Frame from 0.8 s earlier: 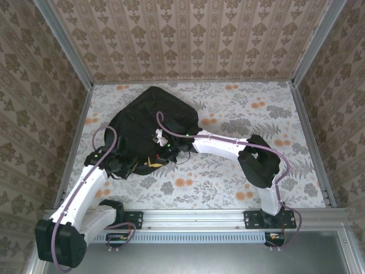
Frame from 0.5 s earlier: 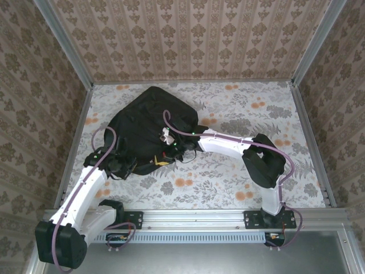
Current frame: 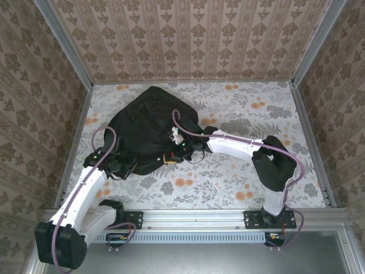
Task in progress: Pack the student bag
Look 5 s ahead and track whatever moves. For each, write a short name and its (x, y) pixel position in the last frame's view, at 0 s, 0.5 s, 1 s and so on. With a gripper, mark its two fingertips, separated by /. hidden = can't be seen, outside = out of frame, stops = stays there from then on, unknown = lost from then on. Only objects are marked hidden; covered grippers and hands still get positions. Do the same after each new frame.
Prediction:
black backpack: (151, 130) (159, 131) (170, 136) (174, 138) (173, 138) (173, 138) (173, 138) (174, 138) (177, 143) (180, 148) (180, 148)
robot's left gripper: (133, 165)/(134, 165) (128, 162)/(141, 147) (130, 157)/(144, 145) (160, 158)/(179, 156) (190, 159)/(201, 172) (196, 168)/(196, 168) (196, 168)/(196, 168) (196, 168)/(196, 168) (200, 179)/(200, 179) (195, 174)/(204, 192) (136, 120)/(158, 125)
robot's right gripper: (165, 161)/(166, 161) (183, 155)/(183, 156) (207, 153)/(207, 153) (207, 151)/(207, 151) (208, 149)/(208, 149) (208, 144)/(208, 144) (210, 139)/(210, 139) (210, 135)/(211, 135) (221, 123)/(235, 128) (227, 119)/(246, 127) (250, 106)/(271, 114)

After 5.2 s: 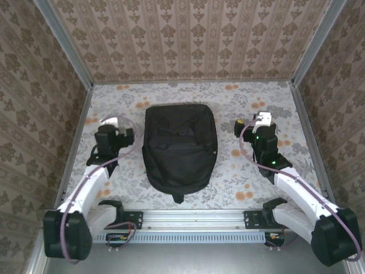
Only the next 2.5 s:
robot's left gripper: (106, 132)/(128, 129) (100, 142)/(119, 136) (108, 135)/(127, 133) (111, 131)/(131, 131) stops
robot's right gripper: (241, 120)/(263, 121) (250, 127)/(270, 129) (248, 124)/(268, 126) (245, 126)/(264, 127) stops

